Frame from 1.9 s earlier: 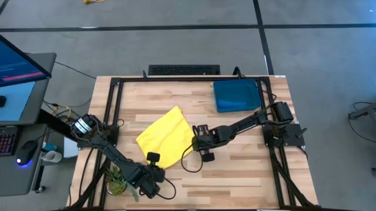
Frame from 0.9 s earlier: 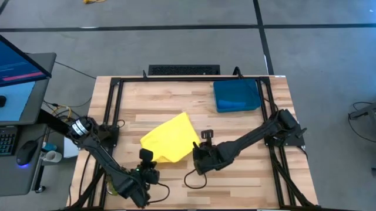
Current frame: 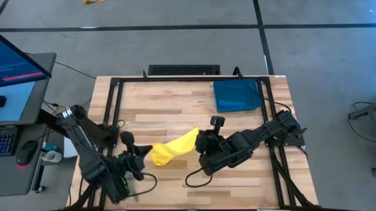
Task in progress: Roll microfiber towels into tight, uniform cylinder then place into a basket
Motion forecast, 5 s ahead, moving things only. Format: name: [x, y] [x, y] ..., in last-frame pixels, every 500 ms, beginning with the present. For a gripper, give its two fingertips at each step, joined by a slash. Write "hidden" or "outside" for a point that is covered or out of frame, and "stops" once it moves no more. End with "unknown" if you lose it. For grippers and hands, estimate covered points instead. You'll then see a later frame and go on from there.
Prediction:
yellow microfiber towel: [175, 148] [175, 155] [176, 162] [177, 152] [180, 155] [184, 164] [182, 128] [186, 108] [186, 137] [186, 146] [186, 151]
robot's left gripper: [152, 145]/[152, 145] [147, 148]/[147, 148] [146, 153]/[146, 153] [152, 136]/[152, 136] [154, 155]/[154, 155] [154, 145]/[154, 145] [158, 106]/[158, 106] [157, 103]/[157, 103] [150, 140]/[150, 140] [148, 158]/[148, 158] [154, 142]/[154, 142]
robot's right gripper: [200, 132]/[200, 131] [204, 142]/[204, 142] [209, 150]/[209, 150] [206, 135]/[206, 135] [213, 156]/[213, 156] [215, 149]/[215, 149] [207, 115]/[207, 114] [206, 113]/[206, 113] [214, 147]/[214, 147] [216, 166]/[216, 166] [217, 154]/[217, 154]

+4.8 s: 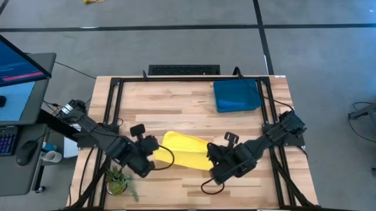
robot's left gripper: [153, 145]/[153, 145] [156, 140]/[156, 140] [156, 148]/[156, 149] [151, 163]/[151, 163] [151, 160]/[151, 160] [153, 149]/[153, 149] [159, 140]/[159, 140] [161, 135]/[161, 135] [161, 133]/[161, 133] [164, 133]/[165, 133] [164, 131]/[165, 135]
robot's right gripper: [218, 154]/[218, 154] [216, 153]/[216, 153] [218, 162]/[218, 161] [220, 177]/[220, 177] [221, 174]/[221, 174] [217, 163]/[218, 163] [218, 155]/[218, 155] [217, 151]/[217, 151] [216, 149]/[216, 149] stops

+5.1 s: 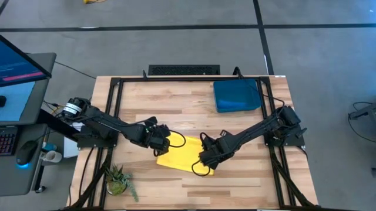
yellow microfiber towel: [186, 154] [186, 154] [186, 154] [187, 153] [187, 153] [189, 151] [191, 150] [186, 140] [180, 133] [179, 134] [180, 141]
robot's left gripper: [164, 132]/[165, 135] [165, 135]/[166, 139] [170, 139]/[171, 143] [170, 133]/[172, 137] [169, 134]/[170, 138] [175, 144]/[175, 148] [175, 148]/[175, 152] [168, 125]/[168, 129] [181, 134]/[181, 138] [187, 148]/[187, 152] [182, 162]/[180, 166]
robot's right gripper: [214, 151]/[217, 146] [217, 153]/[218, 146] [205, 156]/[206, 150] [196, 143]/[197, 139] [198, 142]/[199, 138] [203, 132]/[205, 127] [205, 128]/[207, 123] [205, 129]/[207, 125] [205, 131]/[207, 126] [206, 129]/[208, 125] [206, 124]/[208, 119]

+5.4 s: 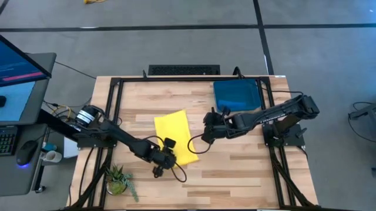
yellow microfiber towel: [176, 139] [172, 136] [172, 136] [172, 136] [172, 135] [172, 135] [172, 135] [172, 135] [172, 135] [172, 139] [176, 148]
robot's left gripper: [172, 157]/[170, 160] [165, 154]/[164, 158] [156, 163]/[155, 167] [157, 161]/[155, 165] [158, 158]/[157, 162] [159, 155]/[158, 158] [159, 156]/[159, 157] [159, 157]/[159, 157] [159, 157]/[159, 157] [159, 159]/[159, 159] [157, 172]/[157, 172]
robot's right gripper: [206, 122]/[209, 118] [206, 125]/[208, 121] [200, 138]/[202, 133] [192, 152]/[192, 147] [189, 162]/[188, 157] [188, 162]/[186, 157] [188, 162]/[186, 157] [187, 161]/[185, 154] [188, 159]/[186, 153] [189, 158]/[189, 157] [191, 177]/[191, 176]

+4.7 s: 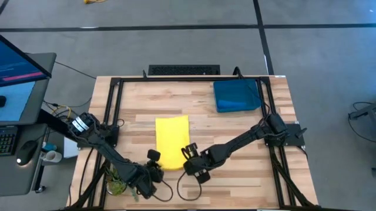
yellow microfiber towel: [173, 142] [178, 151] [181, 151] [185, 147] [187, 144] [188, 141] [189, 138] [191, 136] stops
robot's left gripper: [160, 166]/[160, 166] [155, 170]/[155, 170] [163, 148]/[163, 148] [169, 134]/[169, 134] [169, 135]/[169, 135] [173, 126]/[173, 126] [177, 122]/[177, 122] [176, 122]/[176, 123] [174, 129]/[174, 133] [179, 138]/[179, 142] [180, 137]/[180, 140]
robot's right gripper: [190, 164]/[190, 164] [192, 182]/[192, 182] [197, 163]/[197, 163] [201, 147]/[201, 147] [201, 149]/[201, 148] [205, 138]/[205, 138] [208, 135]/[208, 135] [206, 135]/[206, 135] [206, 135]/[207, 133] [210, 136]/[211, 131] [212, 133]/[213, 128]

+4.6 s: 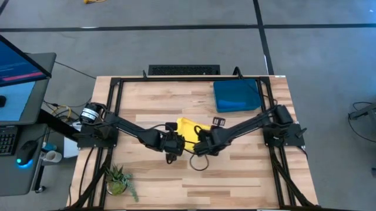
yellow microfiber towel: [192, 136] [192, 136] [192, 136] [192, 136] [192, 136] [192, 136] [193, 137] [193, 138] [192, 136] [186, 131] [184, 130]
robot's left gripper: [179, 138]/[179, 142] [180, 137]/[180, 140] [179, 136]/[179, 140] [180, 135]/[180, 139] [175, 136]/[175, 140] [175, 135]/[175, 139] [181, 142]/[181, 146] [182, 144]/[182, 148] [179, 141]/[178, 144] [174, 129]/[175, 133] [184, 143]/[184, 147]
robot's right gripper: [213, 135]/[214, 130] [208, 135]/[210, 131] [196, 150]/[196, 145] [198, 152]/[198, 148] [199, 152]/[199, 148] [200, 153]/[200, 148] [203, 154]/[203, 149] [206, 135]/[207, 130] [210, 131]/[212, 127] [207, 129]/[209, 124] [203, 135]/[203, 130]

